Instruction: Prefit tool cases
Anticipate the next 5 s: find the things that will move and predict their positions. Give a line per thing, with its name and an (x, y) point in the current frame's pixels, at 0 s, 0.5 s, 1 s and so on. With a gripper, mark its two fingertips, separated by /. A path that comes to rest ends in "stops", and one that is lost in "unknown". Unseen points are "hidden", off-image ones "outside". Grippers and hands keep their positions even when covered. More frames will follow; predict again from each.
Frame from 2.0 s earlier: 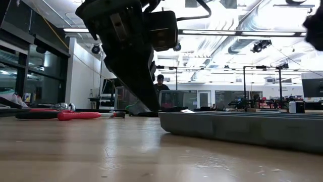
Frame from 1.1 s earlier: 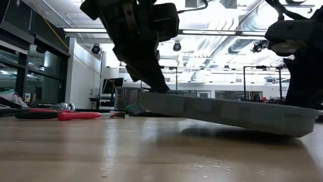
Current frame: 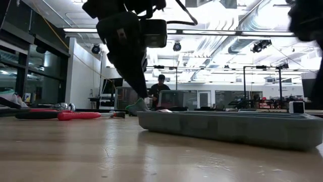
gray plastic tool case: (231, 129) (231, 129) (240, 129) (234, 128) (232, 127) (247, 127) (247, 127) (254, 126) (260, 126) (260, 126) (263, 126)
small red tool: (165, 111) (165, 111) (173, 111) (168, 111) (166, 111) (179, 111) (179, 111) (187, 112) (195, 112) (195, 112) (199, 112)
robot's left gripper: (146, 97)/(146, 97) (132, 120)/(132, 120) (144, 112)/(144, 112) (156, 96)/(156, 96) (145, 105)/(145, 105) (164, 105)/(164, 105) (163, 98)/(163, 98) (171, 114)/(171, 114) (181, 87)/(181, 87) (177, 93)/(177, 93) (173, 115)/(173, 115)
robot's right gripper: (318, 104)/(318, 104) outside outside (307, 132)/(307, 132) (282, 81)/(282, 81) (270, 77)/(270, 77) (249, 80)/(249, 80) (244, 78)/(244, 78) (214, 90)/(214, 90) (199, 101)/(199, 101) (216, 93)/(216, 93)

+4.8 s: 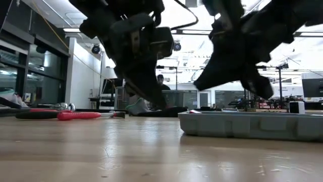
gray plastic tool case: (260, 126) (266, 126) (267, 125) (267, 125) (267, 125) (267, 125) (267, 125) stops
small red tool: (195, 112) (206, 112) (217, 112) (228, 113) (234, 113) stops
robot's left gripper: (165, 109)/(165, 109) (192, 122)/(192, 122) (212, 114)/(212, 114) (219, 88)/(219, 88) (219, 91)/(219, 91) (217, 101)/(217, 101) (219, 109)/(219, 109) (220, 109)/(220, 109) (221, 109)/(221, 109) (225, 108)/(225, 108) (226, 113)/(226, 113)
robot's right gripper: (199, 89)/(199, 89) (234, 97)/(234, 97) (245, 103)/(245, 103) (251, 108)/(251, 108) (271, 114)/(271, 114) (275, 115)/(275, 115) (279, 124)/(279, 124) (265, 120)/(265, 120) (261, 117)/(261, 117) (264, 130)/(264, 130) (266, 132)/(266, 132)

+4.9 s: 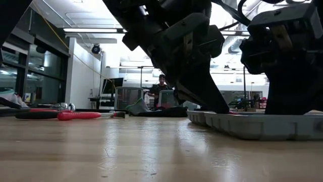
gray plastic tool case: (264, 125) (263, 125) (262, 125) (263, 125) (265, 125) (265, 125) (265, 126) (266, 127) (266, 127) (270, 127) (276, 128)
robot's left gripper: (226, 113)/(226, 113) (229, 99)/(229, 99) (231, 109)/(231, 109) (230, 114)/(230, 114) (232, 125)/(232, 125) (231, 127)/(231, 127) (232, 121)/(232, 121) (214, 103)/(214, 103) (223, 119)/(223, 119) (227, 130)/(227, 130) (227, 125)/(227, 125)
robot's right gripper: (266, 131)/(266, 131) (266, 132)/(266, 132) (265, 132)/(265, 132) (265, 132)/(265, 132) (247, 109)/(247, 109) (247, 119)/(247, 119) (250, 135)/(250, 135) (256, 142)/(256, 142) (258, 144)/(259, 144) (257, 145)/(257, 145) (253, 144)/(253, 144)

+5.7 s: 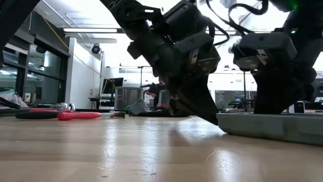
gray plastic tool case: (285, 128) (296, 129) (297, 130) (297, 131) (298, 131) (299, 130) (300, 130) (302, 129) (303, 128) (304, 128) (274, 127)
small red tool: hidden (255, 113) hidden hidden (254, 114) (257, 114) (259, 114) (260, 114) (262, 114) (262, 114) (254, 114)
robot's left gripper: (219, 123)/(219, 123) (231, 117)/(231, 117) (234, 116)/(234, 116) (234, 116)/(234, 116) (233, 116)/(233, 116) (237, 89)/(237, 89) (253, 86)/(253, 86) (260, 112)/(260, 112) (260, 92)/(260, 92) (266, 102)/(266, 102) (240, 124)/(240, 124)
robot's right gripper: (256, 126)/(256, 126) (252, 108)/(252, 108) (260, 110)/(260, 110) (263, 135)/(263, 135) (267, 126)/(267, 126) (292, 99)/(292, 99) (301, 122)/(301, 122) (308, 135)/(308, 135) (308, 132)/(308, 132) (311, 132)/(311, 132) (307, 134)/(307, 134)

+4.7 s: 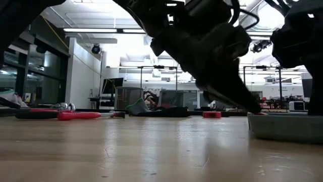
gray plastic tool case: (304, 128) (255, 126) (226, 125) (197, 124) (188, 124) (186, 124) (189, 124) (187, 124) (186, 124) (188, 124) (197, 124)
small red tool: (262, 114) (249, 115) hidden hidden hidden hidden (236, 113) (241, 114) (245, 114) (247, 113) (257, 113)
robot's left gripper: (259, 111)/(259, 111) (232, 132)/(232, 132) (225, 135)/(225, 135) (228, 129)/(228, 129) (220, 131)/(220, 131) (218, 103)/(218, 103) (223, 111)/(223, 111) (229, 118)/(229, 118) (234, 112)/(234, 112) stops
robot's right gripper: (312, 134)/(312, 134) (292, 131)/(292, 131) (274, 127)/(274, 127) (253, 122)/(253, 122) (245, 122)/(245, 122) (246, 123)/(246, 123) (246, 123)/(246, 123) (239, 120)/(239, 120) (251, 114)/(251, 114) (259, 119)/(259, 119) (260, 120)/(260, 120)

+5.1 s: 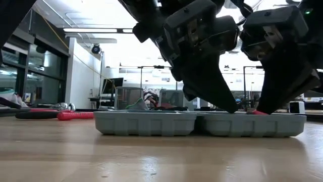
gray plastic tool case: (199, 124) (199, 124) (198, 124) (197, 123) (195, 123) (196, 123) (193, 123) (188, 123) stops
robot's left gripper: (234, 111)/(234, 111) (248, 106)/(248, 106) (243, 84)/(243, 84) (230, 97)/(230, 97) (228, 99)/(228, 99) (226, 100)/(226, 100) (222, 104)/(222, 104) (215, 86)/(215, 86) (201, 76)/(201, 76) (199, 78)/(199, 78) (159, 154)/(159, 154)
robot's right gripper: (261, 114)/(261, 114) (255, 108)/(255, 108) (255, 109)/(255, 109) (251, 119)/(251, 119) (258, 132)/(258, 132) (244, 111)/(244, 111) (238, 122)/(238, 122) (238, 97)/(238, 97) (225, 94)/(225, 94) (210, 102)/(210, 102) (215, 113)/(215, 113)

